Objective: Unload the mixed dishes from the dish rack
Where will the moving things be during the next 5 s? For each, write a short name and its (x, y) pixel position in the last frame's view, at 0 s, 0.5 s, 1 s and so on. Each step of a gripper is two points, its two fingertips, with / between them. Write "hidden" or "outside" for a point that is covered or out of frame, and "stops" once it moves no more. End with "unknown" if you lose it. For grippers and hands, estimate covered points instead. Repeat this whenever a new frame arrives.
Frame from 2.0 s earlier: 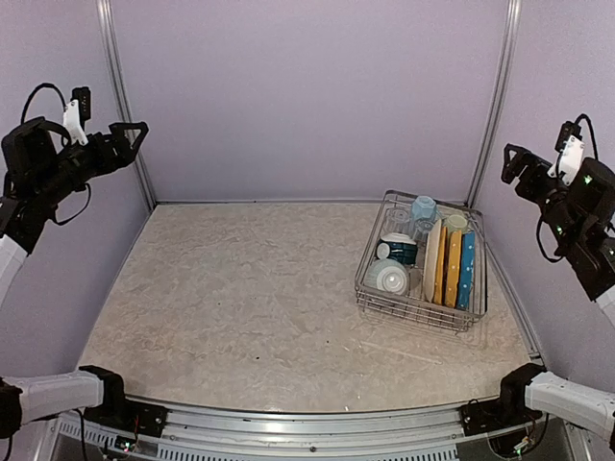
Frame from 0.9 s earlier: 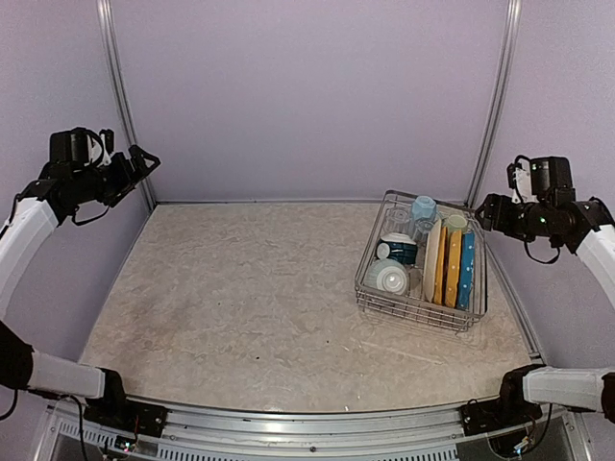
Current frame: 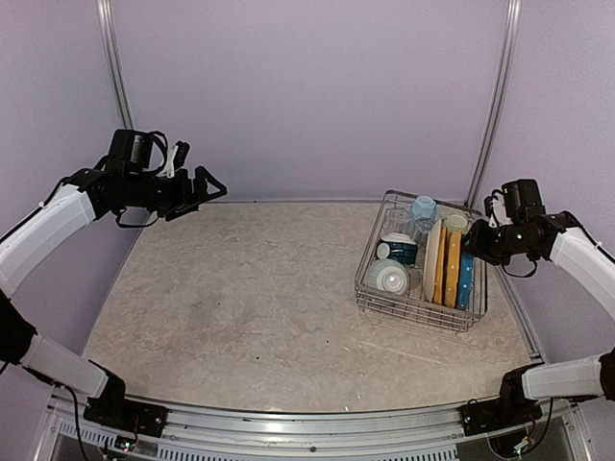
blue polka-dot plate: (466, 270) (466, 270) (467, 271) (469, 272) (473, 264) (477, 238) (476, 193) (418, 170) (346, 200) (301, 231) hidden
robot's left gripper: (198, 205)/(225, 191) (202, 207)/(230, 194) (208, 213)/(237, 202) (208, 212)/(238, 202) (208, 212)/(238, 203) (208, 213)/(238, 203) (205, 209)/(235, 195) (213, 206)/(234, 184) (229, 225)/(238, 192) (249, 238)/(254, 199) (258, 249)/(264, 225)
robot's right gripper: (460, 245)/(471, 250) (458, 244)/(468, 249) (461, 244)/(467, 247) (464, 243)/(469, 246) (472, 232)/(476, 236) (478, 210)/(483, 213) (471, 167)/(477, 168) (408, 150)/(413, 149) (329, 197)/(334, 193) (283, 235)/(286, 229) (269, 251)/(272, 245)

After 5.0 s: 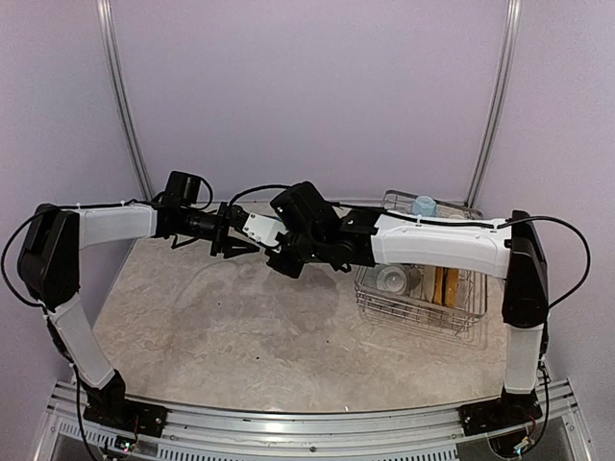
blue polka-dot plate: hidden hidden (266, 243) (245, 233) (227, 236) (215, 237) (214, 242) stops
robot's left gripper: (259, 249)/(264, 227) (257, 247)/(260, 238) (245, 248)/(248, 239) (225, 240)/(228, 232) (211, 248)/(213, 241) (197, 258)/(204, 238) (179, 253)/(194, 224) (200, 223)/(217, 194) (237, 226)/(261, 206) (254, 239)/(281, 223) (254, 240)/(281, 224)
robot's right gripper: (268, 251)/(271, 245) (264, 259)/(266, 252) (261, 265)/(286, 230) (327, 206)/(367, 189) (384, 187)/(427, 184) (408, 202)/(449, 203) (433, 208)/(472, 212) (451, 225)/(474, 233) (452, 238)/(469, 246) (449, 243)/(461, 250) (454, 244)/(461, 249)

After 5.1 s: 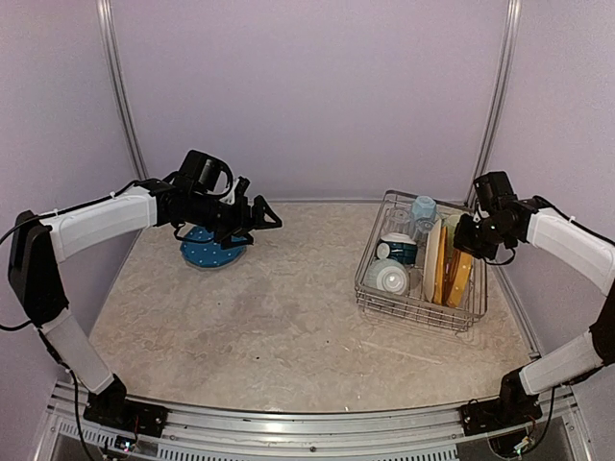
yellow polka-dot plate: (458, 271) (458, 271) (463, 261) (487, 214) (432, 179) hidden hidden hidden (293, 234) (252, 228) (228, 226)
robot's left gripper: (253, 240)/(281, 224) (253, 239)/(280, 223) (249, 235)/(276, 219) (241, 223)/(266, 205) (237, 222)/(251, 193) (242, 222)/(249, 188) (267, 240)/(272, 207) (275, 238)/(277, 223) (272, 239)/(275, 229) (235, 233)/(239, 224) (199, 223)/(202, 215)
robot's right gripper: (456, 244)/(462, 247) (457, 244)/(463, 247) (463, 232)/(469, 235) (482, 187)/(489, 189) (417, 161)/(424, 159) (317, 216)/(322, 210) (285, 240)/(289, 232) (278, 248)/(281, 240) (277, 254)/(285, 234) (288, 228)/(321, 192) (312, 221)/(350, 192)

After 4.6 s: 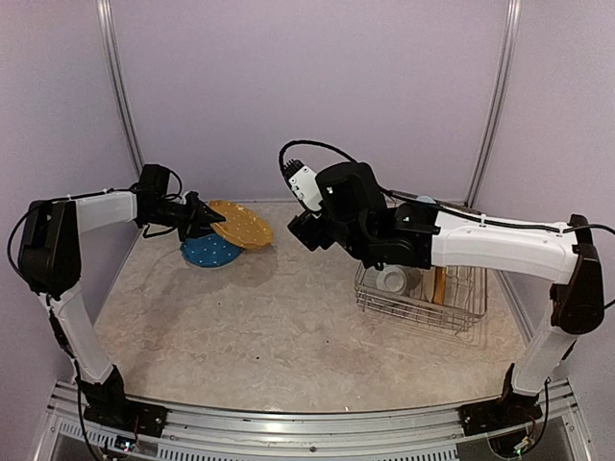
yellow polka-dot plate: (238, 225) (224, 226) (209, 227) (208, 230) (208, 233) (210, 235) (214, 237) stops
robot's left gripper: (222, 228)/(225, 220) (192, 222)/(195, 215) (189, 230)/(192, 223) (193, 233)/(195, 225) (184, 236)/(193, 219) (189, 246)/(202, 228) (182, 247)/(201, 225) (182, 236)/(202, 214) (207, 219)/(230, 199) (224, 223)/(248, 204) (230, 225)/(257, 208)
robot's right gripper: (298, 218)/(334, 185) (317, 217)/(357, 188) (327, 208)/(369, 183) (329, 209)/(371, 185) (330, 206)/(373, 183) (332, 207)/(374, 185) (339, 202)/(384, 184) (372, 190)/(419, 181) (441, 208)/(480, 215) (456, 220)/(475, 232) (442, 230)/(457, 242)

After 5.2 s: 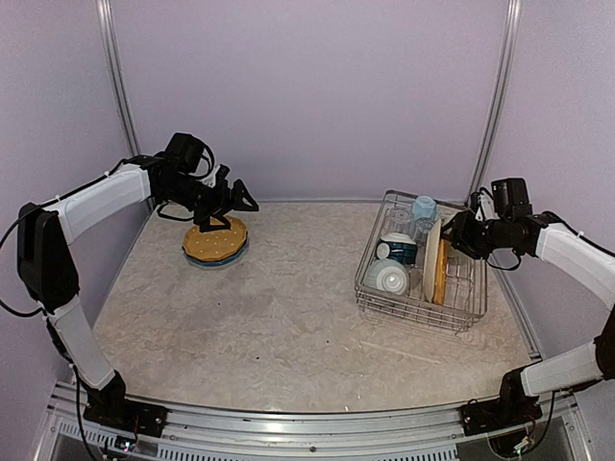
yellow polka-dot plate: (440, 265) (442, 265) (449, 268) (451, 270) (454, 261) (474, 232) (440, 194) hidden hidden hidden (296, 240)
robot's left gripper: (231, 226)/(258, 209) (235, 227)/(261, 211) (237, 229)/(264, 213) (236, 232)/(264, 215) (237, 232)/(264, 216) (238, 233)/(265, 217) (238, 231)/(263, 212) (237, 223)/(243, 189) (261, 235)/(264, 198) (273, 245)/(277, 222) (271, 247)/(273, 238)
robot's right gripper: (440, 233)/(453, 243) (441, 231)/(455, 239) (455, 241)/(468, 248) (450, 246)/(456, 249) (453, 241)/(459, 245) (477, 212)/(483, 215) (443, 167)/(451, 167) (326, 198)/(332, 192) (288, 238)/(292, 230) (279, 246)/(282, 238) (276, 253)/(278, 245)

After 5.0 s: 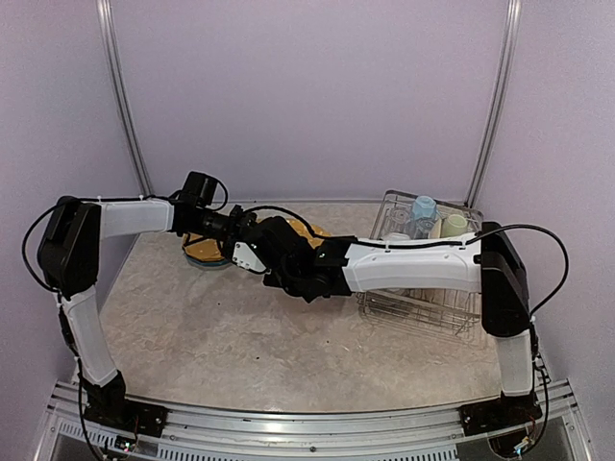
yellow polka-dot plate: (296, 240) (255, 237) (220, 229) (216, 229) (213, 229) (211, 231) stops
robot's left gripper: (270, 246)/(273, 238) (242, 243)/(245, 236) (204, 234)/(207, 228) (189, 232)/(192, 225) (198, 235)/(201, 228) (187, 238)/(200, 220) (180, 244)/(198, 225) (175, 243)/(199, 221) (193, 230)/(219, 210) (212, 221)/(239, 201) (221, 224)/(248, 204)
robot's right gripper: (276, 254)/(278, 244) (276, 256)/(294, 217) (297, 239)/(327, 203) (318, 221)/(358, 193) (336, 214)/(378, 192) (342, 210)/(384, 191) (348, 209)/(390, 192) (364, 205)/(407, 193) (413, 207)/(454, 211) (429, 236)/(453, 244) (425, 245)/(437, 249)

